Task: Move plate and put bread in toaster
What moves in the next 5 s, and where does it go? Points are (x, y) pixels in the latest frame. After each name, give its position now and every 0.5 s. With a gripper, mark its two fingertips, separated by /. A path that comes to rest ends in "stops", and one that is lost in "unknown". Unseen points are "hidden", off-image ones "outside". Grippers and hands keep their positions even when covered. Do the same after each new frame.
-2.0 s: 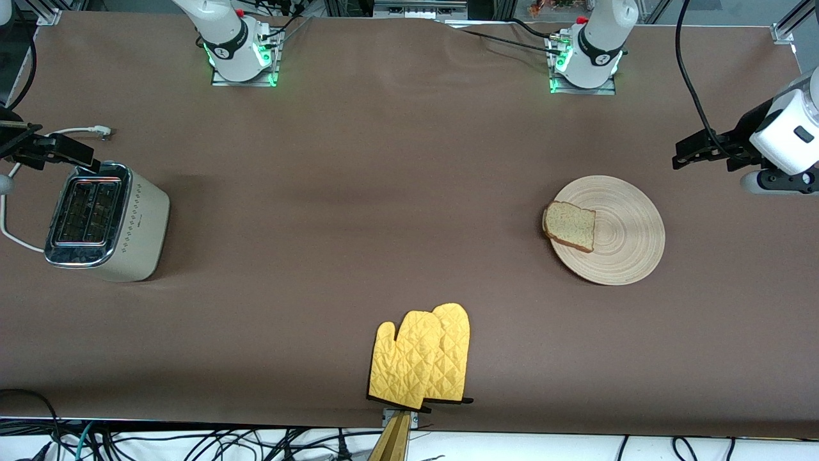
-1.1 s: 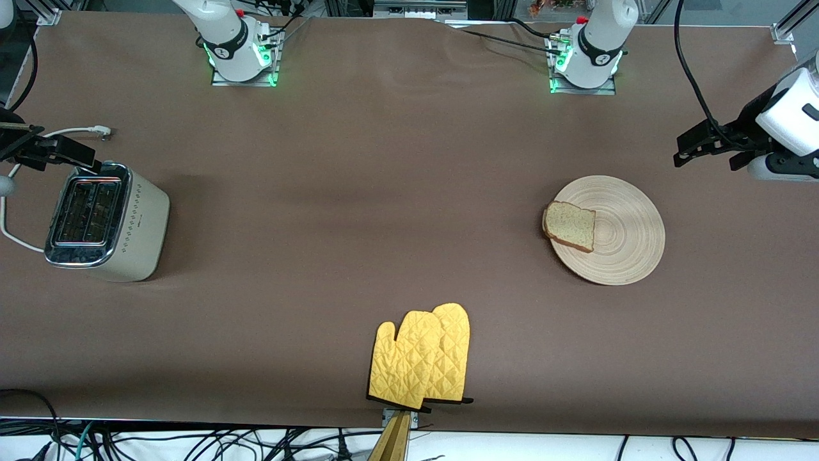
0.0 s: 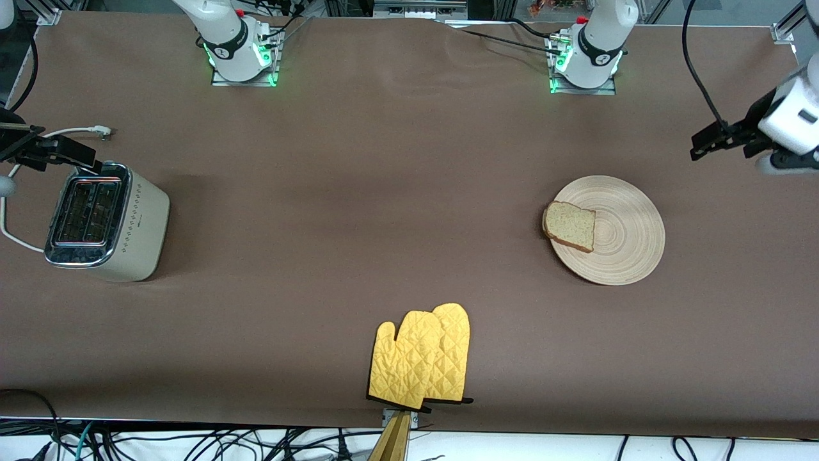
robot's left gripper: (694, 156)/(743, 153) (706, 181)/(749, 178) (707, 194)/(742, 194) (694, 206)/(719, 213) (671, 210)/(689, 225) (656, 214)/(670, 231) (647, 215)/(660, 231) (640, 218)/(650, 230) (636, 221)/(641, 226) (633, 222)/(635, 224) (632, 222)/(633, 223)

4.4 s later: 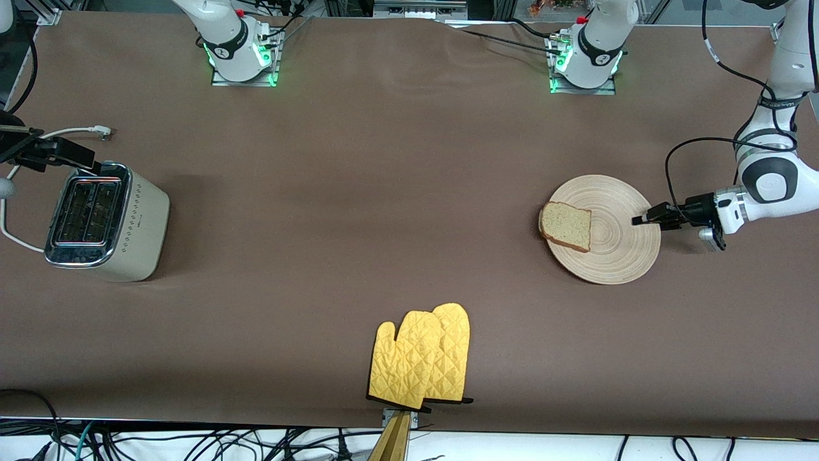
round wooden plate: (601, 229) (596, 229) (591, 229) (577, 232) (547, 238) (495, 238) (432, 234) (375, 230) (367, 231) stops
slice of bread: (566, 227) (560, 225) (554, 223) (538, 227) (507, 233) (456, 234) (395, 231) (340, 228) (332, 230) stops
robot's left gripper: (633, 222)/(636, 224) (632, 222)/(634, 223) (625, 220)/(626, 221) (611, 220)/(612, 221) (586, 227)/(586, 228) (529, 232)/(529, 232) (460, 224)/(461, 225) (411, 216)/(413, 217) (403, 218)/(405, 218) (405, 221)/(416, 223) (502, 245)/(511, 247)
robot's right gripper: (47, 167)/(97, 170) (47, 167)/(96, 170) (47, 167)/(96, 170) (47, 167)/(96, 170) (46, 167)/(96, 170) (47, 168)/(97, 171) (39, 168)/(88, 172) (41, 169)/(90, 173) (56, 178)/(104, 181) (115, 199)/(155, 198) (203, 231)/(235, 230)

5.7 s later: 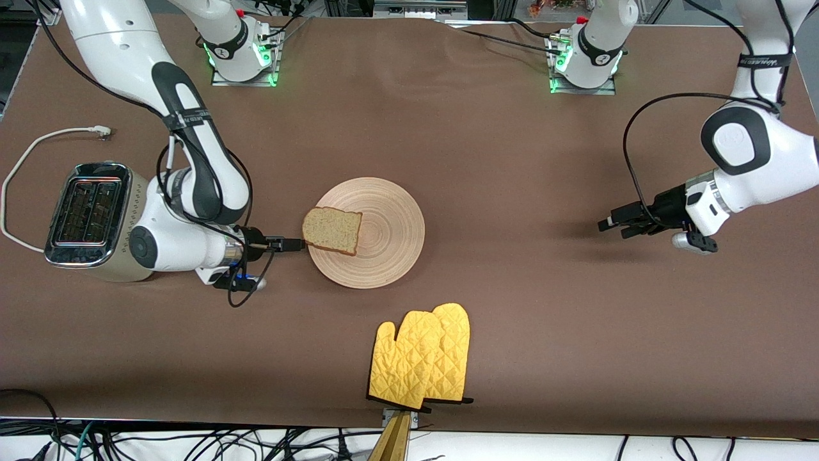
round wooden plate: (366, 232) (366, 232) (366, 232) (367, 233) (369, 236) (366, 237) (357, 236) (348, 234) stops
slice of bread: (331, 230) (331, 230) (331, 230) (332, 230) (334, 229) (331, 230) (321, 232) (311, 234) (288, 242) (258, 248) (185, 234)
robot's left gripper: (601, 227)/(622, 233) (633, 211)/(664, 211) (670, 187)/(711, 185) (690, 178)/(735, 175) (693, 175)/(738, 171) (700, 176)/(746, 168) (703, 177)/(749, 168) (699, 176)/(745, 168) (679, 178)/(726, 172) stops
robot's right gripper: (275, 243)/(303, 244) (290, 235)/(316, 239) (295, 230)/(320, 235) (305, 229)/(318, 232) (310, 228)/(313, 229) (307, 228)/(310, 228) (299, 231)/(303, 230) (288, 240)/(292, 240) (284, 242)/(288, 241) (239, 253)/(243, 252) (159, 243)/(165, 242)

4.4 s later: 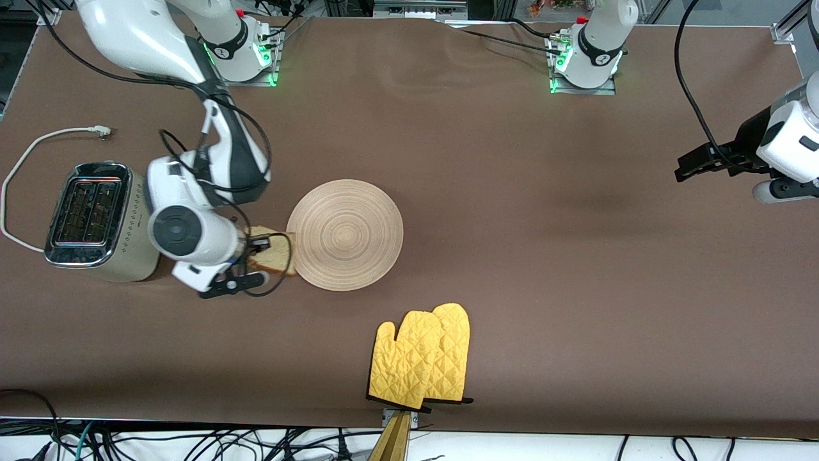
slice of bread: (267, 250) (194, 236) (121, 222) (60, 211) (51, 212) (43, 213) (51, 215) (52, 213) (52, 210) stops
robot's left gripper: (679, 176)/(727, 170) (683, 176)/(730, 170) (685, 176)/(733, 170) (695, 175)/(745, 171) stops
robot's right gripper: (248, 253)/(252, 252) (172, 245)/(177, 245) (67, 217)/(73, 217) (24, 206)/(30, 206) (13, 207)/(20, 207) (10, 210)/(16, 211) (25, 218)/(31, 219) (31, 215)/(36, 215) (21, 203)/(26, 204) (23, 199)/(29, 199) (21, 193)/(27, 194)

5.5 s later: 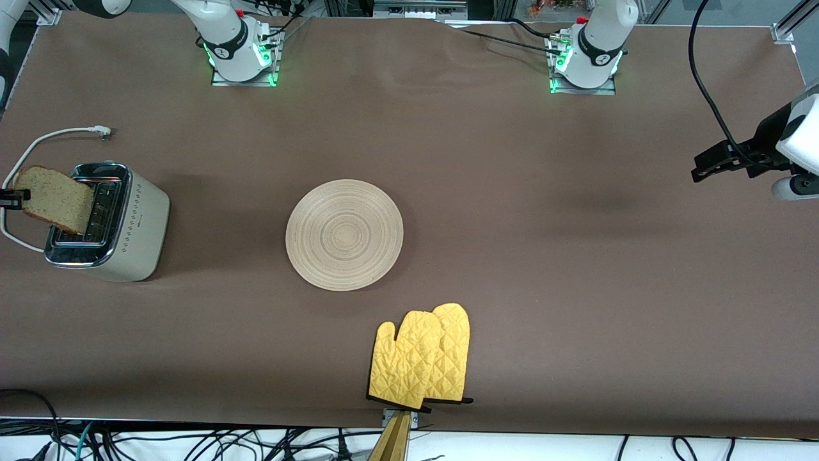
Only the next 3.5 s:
slice of bread: (55, 199) (63, 207) (69, 214) stops
robot's right gripper: (24, 194)/(29, 194) (42, 205)/(47, 206) (56, 220)/(61, 221) (39, 223)/(68, 226) (24, 240)/(69, 240) (55, 236)/(102, 228) (69, 221)/(122, 213) (47, 181)/(100, 177)

